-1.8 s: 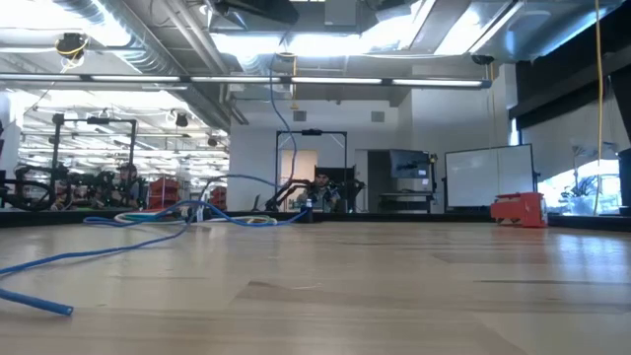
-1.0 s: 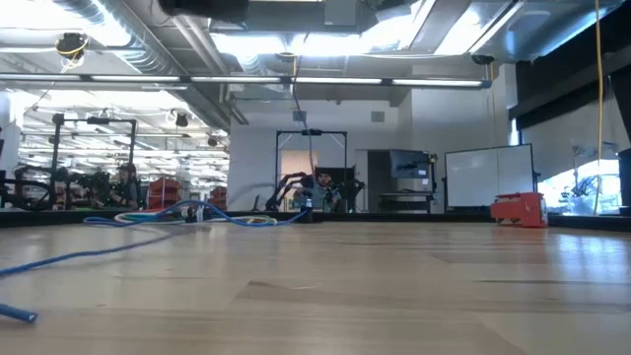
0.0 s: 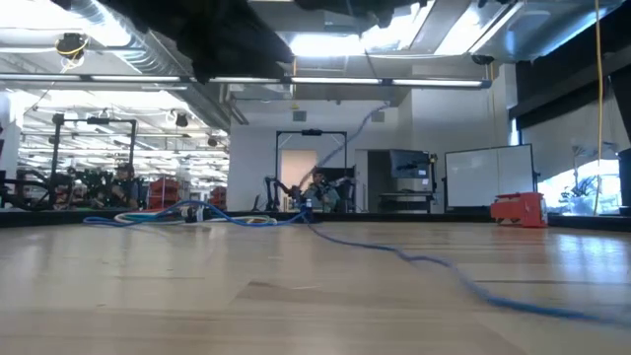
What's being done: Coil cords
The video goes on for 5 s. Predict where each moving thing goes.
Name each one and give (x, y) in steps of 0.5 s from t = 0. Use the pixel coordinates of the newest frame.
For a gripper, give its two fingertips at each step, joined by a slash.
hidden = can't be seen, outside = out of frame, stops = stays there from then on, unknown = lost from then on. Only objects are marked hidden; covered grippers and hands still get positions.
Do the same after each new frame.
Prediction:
blue cord: (330, 238) (330, 238) (330, 238) (331, 236) (330, 235) (298, 237) (239, 225) (196, 204) (206, 186) (259, 167) (326, 176)
black spool: (317, 2) hidden hidden hidden hidden hidden hidden (303, 48) (305, 44) (306, 40) (305, 35)
robot's left gripper: (286, 71)/(293, 57) (349, 70)/(358, 54) (375, 65)/(382, 47) (376, 60)/(380, 51) (359, 88)/(359, 88) (279, 78)/(279, 78) (247, 12)/(247, 12) (261, 5)/(261, 5) (316, 7)/(317, 6) (332, 34)/(333, 34) (301, 63)/(305, 60)
robot's right gripper: (315, 5)/(315, 5) (315, 8)/(315, 8) (315, 11)/(316, 11) (315, 10)/(316, 10) (315, 2)/(316, 3) outside (314, 0)/(314, 1) (314, 64)/(314, 64) (316, 67)/(316, 67) (314, 60)/(314, 60) (313, 58)/(313, 58)

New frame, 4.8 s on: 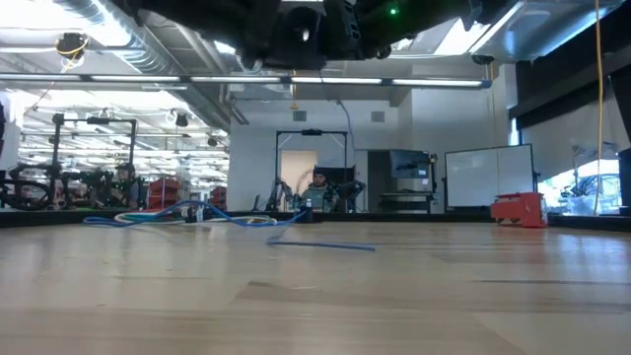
blue cord: (330, 173) (319, 181) (239, 173) (136, 174) (250, 215) (280, 216) (278, 204) (276, 192) (275, 196) (274, 200) (283, 200)
robot's left gripper: (321, 63)/(325, 61) (297, 59)/(300, 54) (265, 12)/(267, 4) outside (283, 128)/(274, 129) (181, 148)/(170, 151) (164, 76)/(159, 76) (248, 101)/(252, 96) (258, 134)/(263, 130) (253, 144)/(253, 144) (210, 73)/(210, 73)

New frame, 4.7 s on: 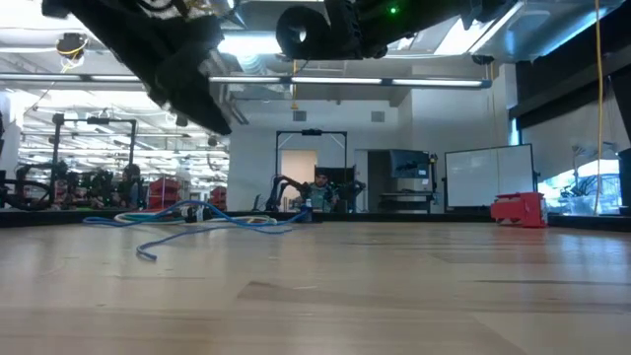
blue cord: (274, 202) (290, 199) (305, 196) (320, 192) (345, 192) (338, 192) (321, 188) (251, 173) (177, 150) (185, 126) (202, 114)
black spool: (303, 35) (302, 39) (301, 44) (301, 48) (301, 28) (298, 11) (298, 10) hidden hidden hidden (304, 18)
robot's left gripper: (232, 132)/(232, 132) (208, 36)/(208, 35) outside outside (321, 49)/(321, 49) (329, 9)/(330, 8) (311, 39)/(311, 39) (306, 46)/(306, 46) (290, 52)/(290, 52) outside outside
robot's right gripper: (310, 57)/(310, 57) (304, 53)/(304, 53) (310, 71)/(310, 71) (309, 70)/(309, 70) (299, 50)/(300, 50) (291, 26)/(291, 26) (287, 5)/(287, 5) outside outside outside (308, 49)/(308, 49)

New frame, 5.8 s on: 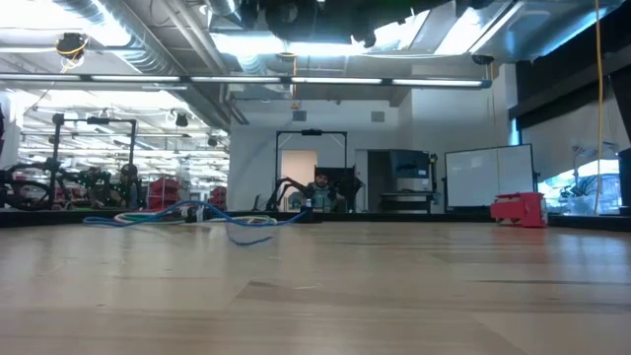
blue cord: (242, 128) (225, 134) (235, 125) (338, 103) (299, 110) (290, 100) (281, 89) (296, 84) (340, 84) (341, 77) (329, 69)
black spool: (293, 16) (291, 3) hidden hidden hidden hidden (296, 18) (285, 22) (286, 17) (283, 3) hidden
robot's left gripper: outside (318, 8)/(318, 8) (315, 13)/(315, 12) (315, 17)/(315, 16) (291, 25)/(291, 25) outside outside outside outside outside outside
robot's right gripper: (299, 41)/(299, 41) outside outside outside outside outside (309, 43)/(309, 43) (299, 46)/(299, 46) (295, 40)/(295, 40) (290, 25)/(291, 25) outside

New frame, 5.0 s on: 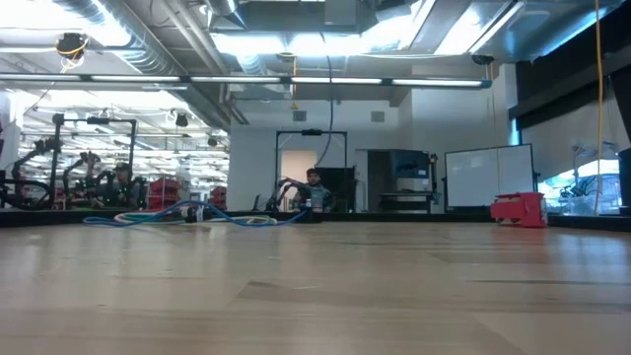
blue cord: (329, 69) (322, 58) (287, 39) (244, 24) (229, 19) (206, 18) (212, 13) hidden hidden hidden hidden
robot's right gripper: outside outside outside outside outside outside (300, 17)/(301, 17) (278, 2)/(278, 2) outside outside outside

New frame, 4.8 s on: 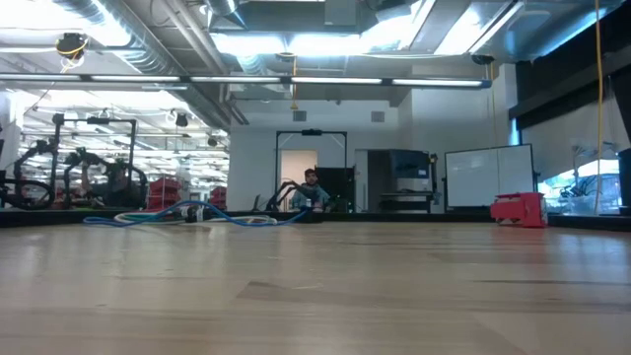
blue cord: hidden hidden hidden hidden hidden hidden hidden hidden (320, 66) (331, 124) (342, 182)
black spool: hidden hidden hidden hidden (283, 0) (264, 3) hidden hidden (293, 55) (308, 119) (322, 183)
robot's left gripper: outside outside outside outside outside outside outside (247, 31)/(247, 31) (233, 49)/(233, 49) (236, 66)/(236, 66) (239, 64)/(239, 64)
robot's right gripper: outside outside outside outside (291, 11)/(291, 11) (271, 28)/(271, 28) (264, 14)/(264, 14) (270, 1)/(271, 1) (315, 88)/(315, 88) (348, 188)/(348, 188) (343, 223)/(342, 218)

